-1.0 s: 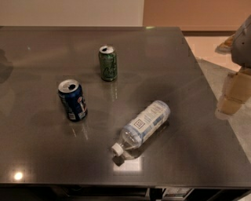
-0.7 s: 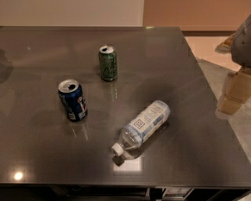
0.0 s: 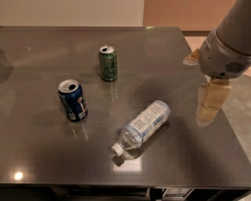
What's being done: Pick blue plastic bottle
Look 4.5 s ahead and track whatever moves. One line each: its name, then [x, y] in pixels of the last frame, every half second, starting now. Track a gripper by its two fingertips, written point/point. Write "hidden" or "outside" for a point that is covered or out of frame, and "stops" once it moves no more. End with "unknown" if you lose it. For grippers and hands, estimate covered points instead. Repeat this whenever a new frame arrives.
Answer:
clear plastic bottle with blue label: [143, 128] [143, 128] [143, 128] [142, 127] [142, 127] [141, 122] [140, 117] [139, 102] [137, 88] [135, 84]
robot gripper: [184, 62]/[202, 124] [167, 71]/[191, 129] [150, 80]/[180, 133] [144, 90]/[173, 134] [144, 106]/[159, 129] [144, 103]/[159, 125] [145, 99]/[159, 121] [145, 85]/[160, 107] [144, 69]/[160, 92] [142, 66]/[157, 88]

